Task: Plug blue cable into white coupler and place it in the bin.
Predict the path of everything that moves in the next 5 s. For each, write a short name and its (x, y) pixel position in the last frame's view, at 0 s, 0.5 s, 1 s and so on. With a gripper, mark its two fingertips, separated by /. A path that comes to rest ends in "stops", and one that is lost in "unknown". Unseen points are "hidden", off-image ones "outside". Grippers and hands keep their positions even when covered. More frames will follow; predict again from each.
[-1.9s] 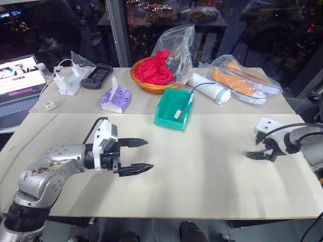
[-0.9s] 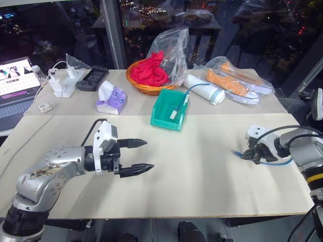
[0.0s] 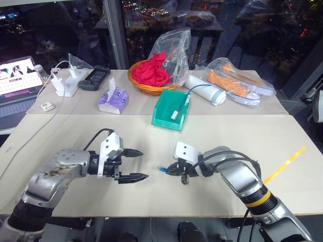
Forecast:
blue network cable: (193, 170) (193, 170) (194, 170) (196, 166) (198, 160) (198, 155) (205, 149) (211, 147) (213, 144) (213, 144) (214, 141)
left gripper: (143, 154)/(149, 176) (150, 156)/(154, 175) (163, 157)/(164, 176) (168, 158)/(168, 172) (169, 159)/(169, 167) (171, 159)/(172, 163) (178, 156)/(179, 160) (183, 154)/(183, 159) (184, 154)/(184, 158) (184, 153)/(184, 158) (179, 148)/(180, 153)
right gripper: (167, 169)/(166, 173) (182, 150)/(175, 160) (189, 145)/(180, 154) (191, 153)/(183, 162) (193, 163)/(186, 172) (192, 170)/(186, 175) (188, 157)/(184, 160) (184, 152)/(182, 154) (186, 152)/(185, 154) (186, 151)/(184, 153) (188, 148)/(186, 150)

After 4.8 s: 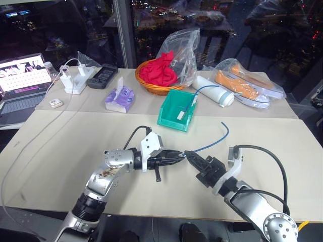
blue network cable: (212, 144) (221, 133) (218, 127) (206, 127) (204, 126) (204, 126) (214, 123) (216, 123) (207, 128) (207, 132) (213, 133)
white coupler: (107, 155) hidden hidden (107, 155) (107, 155) (112, 155) (143, 156) (172, 160) (183, 167) (185, 169) (186, 169)
left gripper: (184, 153)/(184, 158) (164, 135)/(169, 142) (133, 138)/(145, 142) (98, 157)/(117, 155) (101, 156)/(119, 156) (107, 156)/(119, 155) (139, 155)/(148, 157) (169, 158)/(176, 164) (180, 164)/(187, 171) (182, 166)/(188, 173) (183, 167)/(190, 174)
right gripper: (186, 151)/(184, 153) (193, 140)/(191, 142) (190, 135)/(188, 138) (181, 136)/(179, 138) (180, 135)/(179, 137) (181, 135)/(179, 137) (187, 134)/(185, 136) (189, 140)/(187, 143) (187, 153)/(185, 155) (188, 157)/(186, 159) (190, 158)/(188, 160)

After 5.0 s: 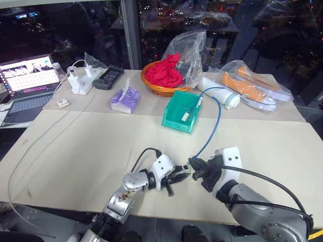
blue network cable: (213, 133) (208, 134) (206, 135) (204, 135) (198, 135) (191, 134) (187, 134) (186, 135) (181, 136) (171, 137) (186, 136)
white coupler: (186, 169) (185, 170) (185, 170) (185, 170) (184, 171) (182, 171) (180, 171) (179, 171) (176, 172) (172, 173) (176, 172)
left gripper: (183, 167)/(190, 174) (183, 167)/(190, 174) (182, 167)/(190, 174) (182, 167)/(190, 174) (181, 168)/(188, 175) (180, 168)/(186, 175) (178, 169)/(185, 175) (177, 169)/(183, 175) (174, 169)/(180, 175) (171, 170)/(177, 176) (174, 170)/(180, 176)
right gripper: (190, 158)/(188, 160) (186, 160)/(184, 162) (186, 161)/(184, 163) (186, 161)/(184, 163) (184, 161)/(182, 164) (182, 161)/(180, 163) (181, 161)/(178, 163) (179, 161)/(177, 164) (176, 161)/(173, 164) (171, 161)/(168, 164) (178, 160)/(175, 162)

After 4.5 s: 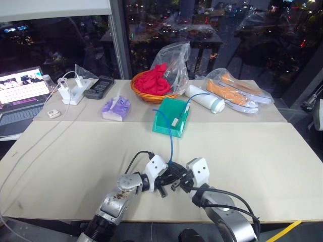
blue network cable: (171, 137) (186, 136) (200, 135) (207, 137) (196, 136) (185, 135) (179, 135) (177, 137) (176, 139) (181, 126) (183, 104)
white coupler: (172, 173) (176, 172) (179, 171) (183, 171) (182, 171) (180, 172) (179, 172) (177, 172) (176, 173) (179, 158) (181, 134)
left gripper: (171, 170)/(177, 176) (174, 170)/(180, 176) (177, 170)/(183, 176) (180, 169)/(187, 175) (179, 169)/(186, 175) (178, 169)/(184, 175) (177, 169)/(184, 176) (176, 167)/(185, 177) (176, 165)/(186, 179) (173, 161)/(183, 174) (166, 154)/(176, 166)
right gripper: (171, 161)/(168, 164) (178, 160)/(175, 162) (185, 158)/(183, 160) (188, 160)/(186, 162) (185, 161)/(183, 163) (182, 161)/(179, 164) (180, 162)/(177, 165) (180, 162)/(177, 165) (179, 162)/(176, 164) (181, 146)/(179, 148) (182, 117)/(180, 120)

